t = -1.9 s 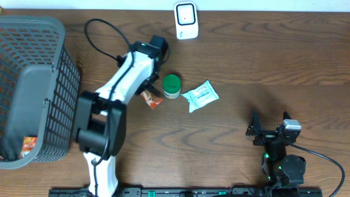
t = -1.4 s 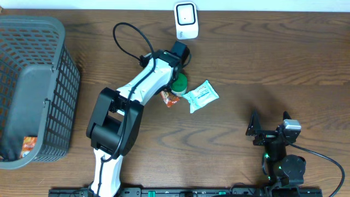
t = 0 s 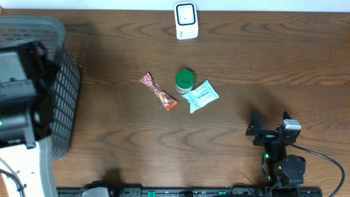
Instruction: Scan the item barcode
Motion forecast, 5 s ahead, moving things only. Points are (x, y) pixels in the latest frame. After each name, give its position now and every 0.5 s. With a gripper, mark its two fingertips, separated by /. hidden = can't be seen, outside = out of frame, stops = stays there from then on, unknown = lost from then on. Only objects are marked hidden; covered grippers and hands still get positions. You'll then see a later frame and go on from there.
small orange packet: hidden hidden (29, 147) hidden hidden hidden hidden hidden (30, 141) (14, 125) (20, 95)
robot's left gripper: (11, 97)/(34, 66) outside/(14, 103) (5, 150)/(24, 125) (15, 145)/(41, 129) (22, 156)/(48, 141) (19, 155)/(44, 140) (23, 148)/(43, 136) (37, 142)/(42, 138) (40, 142)/(42, 141) (7, 116)/(8, 114) outside/(1, 74)

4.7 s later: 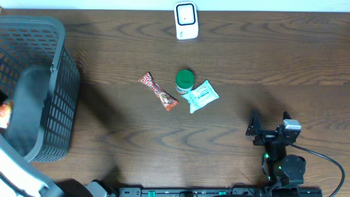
small orange packet: (3, 115) (41, 86) (111, 78) (133, 80) (155, 82) (159, 81) stops
robot's left gripper: outside (37, 65)/(39, 64) (118, 62)/(119, 62) (159, 65)/(160, 65) (159, 71)/(161, 71) (145, 54)/(171, 52) (89, 60)/(125, 59) (26, 60)/(73, 45) outside/(29, 18) outside/(18, 33) outside

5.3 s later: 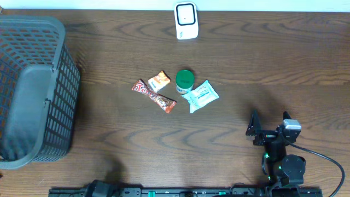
robot's left gripper: outside outside outside outside outside outside outside (13, 128)/(56, 115) (44, 132)/(84, 125) (51, 138)/(89, 132) (64, 136)/(99, 130)
robot's right gripper: (255, 110)/(283, 111) (255, 110)/(283, 111) (255, 110)/(283, 111) (255, 110)/(283, 111) (255, 110)/(283, 111) (255, 110)/(283, 111) (255, 110)/(284, 112) (240, 117)/(268, 107) (236, 95)/(264, 88) (216, 72)/(240, 70) (190, 71)/(215, 82)

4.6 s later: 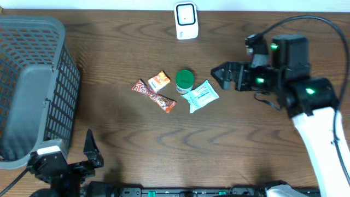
robot's left gripper: (52, 138)/(90, 131) (65, 136)/(99, 130) stops
robot's right gripper: (211, 71)/(235, 72) (189, 66)/(213, 80) (185, 65)/(205, 85) (178, 65)/(190, 89) (174, 76)/(182, 92) (173, 80)/(185, 90) (178, 88)/(194, 86) (182, 88)/(197, 82) (180, 84)/(193, 75) (175, 84)/(197, 73) (175, 72)/(197, 84)

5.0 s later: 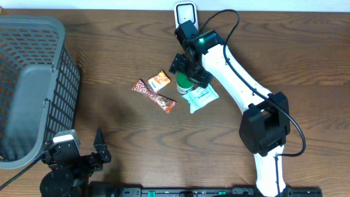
green-lidded white jar: (185, 82) (184, 82) (184, 82) (184, 82) (184, 83) (188, 89) (196, 93) (192, 91) (182, 54) hidden hidden
robot's right gripper: (175, 72)/(197, 84) (174, 74)/(194, 88) (175, 77)/(190, 87) (175, 79)/(189, 88) (174, 81)/(188, 89) (179, 89)/(193, 96) (189, 92)/(202, 102) (182, 92)/(195, 101) (172, 55)/(183, 59) (184, 0)/(201, 1) (184, 0)/(199, 0)

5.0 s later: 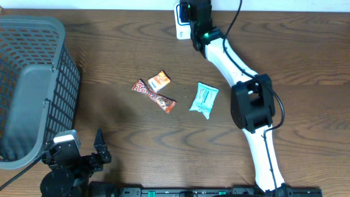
green-lidded white jar: hidden hidden hidden hidden (349, 76) (349, 109) stops
robot's right gripper: (184, 0)/(199, 0) (174, 8)/(190, 6) (191, 33)/(207, 29) (268, 49)/(285, 51) outside (349, 100)/outside outside outside (234, 53)/(262, 59) (188, 90)/(214, 78) (185, 87)/(211, 83)

